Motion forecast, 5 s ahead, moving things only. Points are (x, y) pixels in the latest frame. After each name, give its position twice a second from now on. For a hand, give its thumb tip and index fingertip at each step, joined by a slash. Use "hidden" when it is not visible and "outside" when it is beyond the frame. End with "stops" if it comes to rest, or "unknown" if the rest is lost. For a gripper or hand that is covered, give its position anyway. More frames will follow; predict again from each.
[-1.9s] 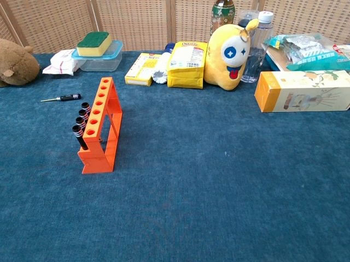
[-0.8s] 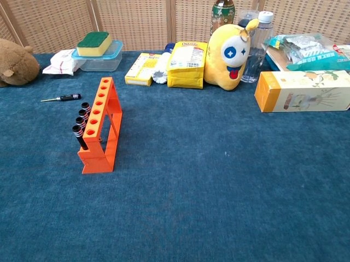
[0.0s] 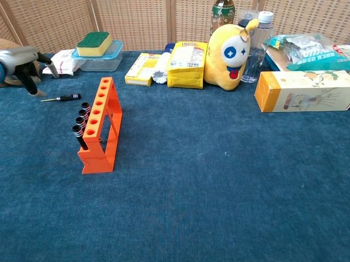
small black-handled screwdriver: (66, 98) (66, 98) (66, 98) (66, 98) (66, 98) (65, 97) (64, 91) (52, 79) (42, 70) (47, 65) (69, 71)
five-fingered robot hand: (45, 94)/(57, 76) (67, 99)/(77, 86) (71, 98)/(80, 89) (73, 100)/(80, 93) (73, 101)/(80, 95) (71, 101)/(77, 96) (69, 95)/(75, 90) (45, 75)/(52, 69) (27, 62)/(36, 55) (29, 54)/(39, 47) (51, 61)/(63, 53)

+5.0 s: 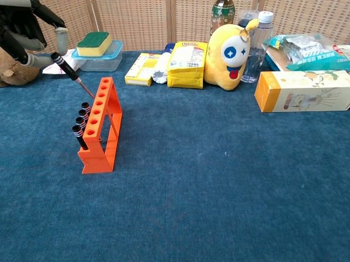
small black-handled screwdriver: (69, 71) (69, 83) (70, 88) (72, 91) (76, 92) (76, 94) (77, 97) (81, 101) (95, 107) stops
five-fingered robot hand: (51, 61)/(63, 53) (53, 74)/(64, 66) (54, 77)/(65, 70) (57, 80)/(68, 74) (60, 81)/(71, 74) (61, 83)/(71, 77) (61, 86)/(72, 80) (65, 88)/(77, 81) (71, 88)/(90, 77) (70, 92)/(89, 80) (68, 99)/(88, 88)

